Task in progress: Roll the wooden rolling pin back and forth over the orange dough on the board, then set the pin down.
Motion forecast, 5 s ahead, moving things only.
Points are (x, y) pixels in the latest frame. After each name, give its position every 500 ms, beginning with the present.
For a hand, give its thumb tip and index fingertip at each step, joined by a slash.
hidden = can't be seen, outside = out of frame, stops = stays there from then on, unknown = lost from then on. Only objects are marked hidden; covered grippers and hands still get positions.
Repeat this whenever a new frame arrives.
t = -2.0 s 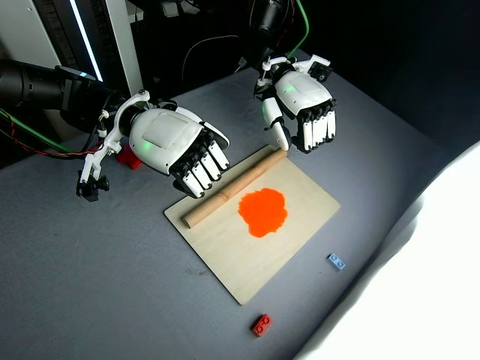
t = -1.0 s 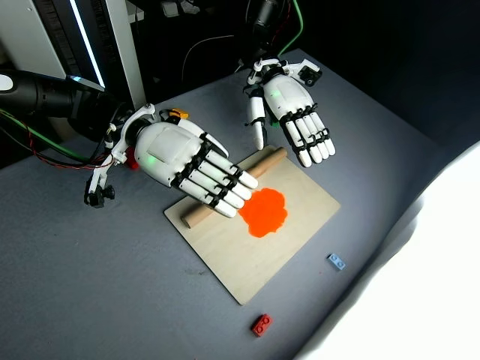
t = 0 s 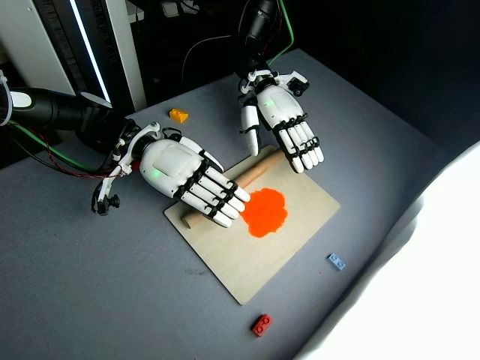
wooden rolling pin: (235, 187) (235, 187) (235, 187) (235, 187) (235, 188) (237, 189) (240, 193) (242, 195) (245, 199) (249, 202) (253, 205)
left robot hand: (222, 173)/(248, 199) (225, 178)/(251, 206) (225, 180)/(251, 209) (225, 182)/(250, 211) (225, 184)/(250, 213) (226, 185)/(252, 215) (228, 188)/(254, 218) (232, 192)/(259, 223) (237, 194)/(263, 227) (240, 199)/(266, 233) (242, 204)/(269, 238)
right robot hand: (254, 155)/(299, 172) (253, 158)/(297, 175) (252, 161)/(296, 178) (252, 163)/(295, 180) (253, 166)/(296, 183) (255, 170)/(299, 186) (257, 173)/(300, 190) (259, 175)/(303, 191) (259, 178)/(305, 195) (261, 180)/(306, 197) (263, 182)/(307, 199)

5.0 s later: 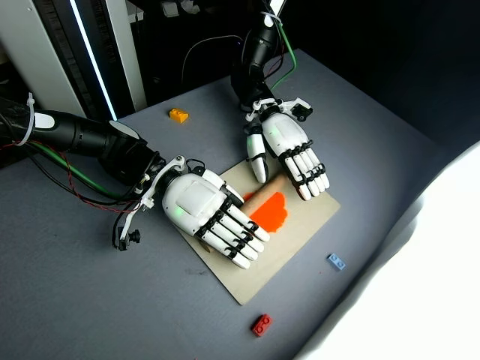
wooden rolling pin: (253, 205) (255, 208) (257, 211) (259, 214) (262, 216) (264, 219) (266, 221) (268, 223) (271, 228) (272, 230) (273, 232)
left robot hand: (242, 204)/(269, 238) (245, 206)/(271, 241) (247, 208)/(273, 243) (249, 210)/(275, 245) (252, 212)/(277, 249) (254, 214)/(280, 252) (257, 216)/(282, 255) (259, 218)/(286, 256) (262, 218)/(289, 258) (263, 221)/(290, 261) (264, 223)/(290, 264)
right robot hand: (263, 182)/(307, 199) (267, 184)/(311, 202) (270, 187)/(314, 205) (273, 190)/(318, 208) (275, 193)/(320, 211) (277, 196)/(323, 215) (280, 199)/(326, 217) (283, 201)/(329, 220) (283, 205)/(331, 224) (284, 208)/(332, 228) (287, 212)/(333, 231)

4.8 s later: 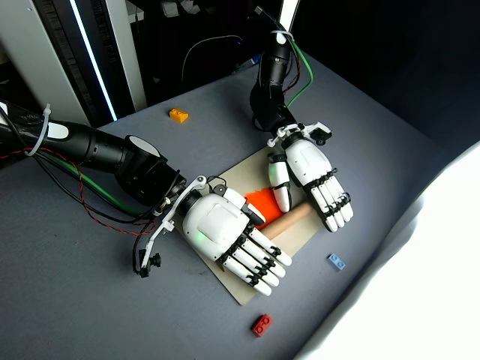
wooden rolling pin: (273, 231) (274, 233) (275, 236) (276, 238) (276, 237) (275, 237) (272, 233) (268, 229) (264, 224) (262, 220) (261, 219)
left robot hand: (263, 223)/(290, 263) (265, 224)/(290, 264) (266, 224)/(289, 265) (268, 225)/(289, 265) (268, 222)/(289, 262) (267, 219)/(288, 258) (263, 215)/(284, 255) (260, 213)/(280, 252) (255, 210)/(276, 248) (252, 206)/(272, 244) (250, 202)/(271, 240)
right robot hand: (286, 211)/(334, 230) (289, 213)/(333, 232) (293, 215)/(332, 235) (296, 217)/(331, 237) (293, 213)/(328, 234) (291, 209)/(324, 230) (288, 204)/(321, 225) (284, 200)/(317, 221) (282, 194)/(315, 215) (280, 189)/(313, 210) (279, 184)/(311, 204)

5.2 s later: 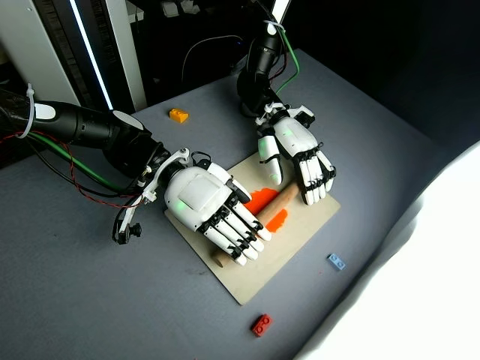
wooden rolling pin: (262, 219) (258, 217) (255, 214) (254, 213) (252, 212) (249, 210) (245, 206) (241, 204) (236, 200) stops
left robot hand: (250, 200)/(270, 238) (245, 200)/(265, 239) (241, 200)/(261, 238) (241, 199)/(260, 237) (239, 198)/(259, 236) (237, 197)/(256, 236) (230, 197)/(249, 235) (227, 195)/(246, 232) stops
right robot hand: (278, 184)/(310, 203) (275, 182)/(307, 202) (269, 178)/(301, 200) (267, 174)/(298, 196) (264, 171)/(295, 193) (263, 166)/(293, 188) (260, 162)/(290, 184) (257, 159)/(287, 181) stops

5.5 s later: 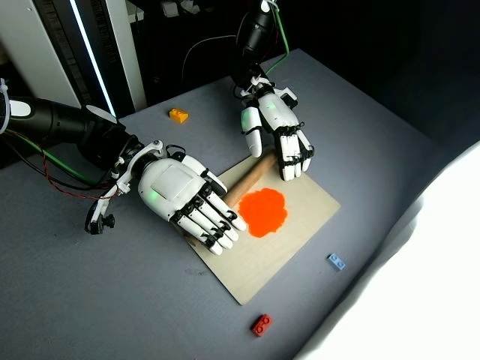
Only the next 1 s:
left robot hand: (226, 192)/(245, 229) (230, 185)/(253, 225) (235, 178)/(261, 221)
right robot hand: (257, 156)/(287, 179) (254, 152)/(286, 180) (252, 147)/(284, 181)

